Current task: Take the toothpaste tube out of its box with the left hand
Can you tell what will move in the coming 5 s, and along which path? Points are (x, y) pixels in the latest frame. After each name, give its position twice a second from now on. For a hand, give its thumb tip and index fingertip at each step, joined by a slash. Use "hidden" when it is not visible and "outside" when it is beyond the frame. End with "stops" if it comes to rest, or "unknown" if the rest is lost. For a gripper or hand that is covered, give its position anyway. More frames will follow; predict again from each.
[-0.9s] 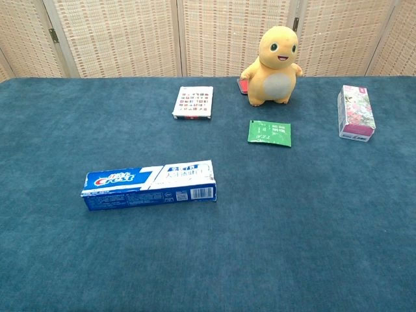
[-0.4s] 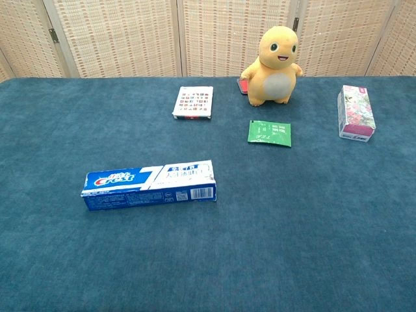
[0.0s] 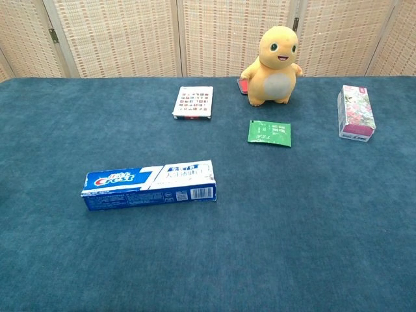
blue and white Crest toothpaste box: (150, 186) (150, 186) (150, 186) (150, 186) (151, 185) (153, 183) (141, 172) (111, 151) (86, 133) (53, 100) (14, 69)
left five-fingered robot hand: outside (25, 200)/(44, 148) (67, 202)/(82, 160) (82, 204)/(93, 166) (92, 202)/(100, 171) (97, 199)/(102, 172) (85, 183)/(88, 156) (55, 156)/(60, 127) (27, 129)/(38, 98) outside outside

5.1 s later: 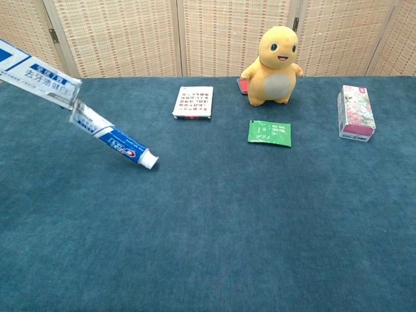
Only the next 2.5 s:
blue and white Crest toothpaste box: (6, 63) (21, 71) (72, 107) (122, 161) (132, 172) (133, 172)
toothpaste tube with white cap: (113, 136) (120, 144) stops

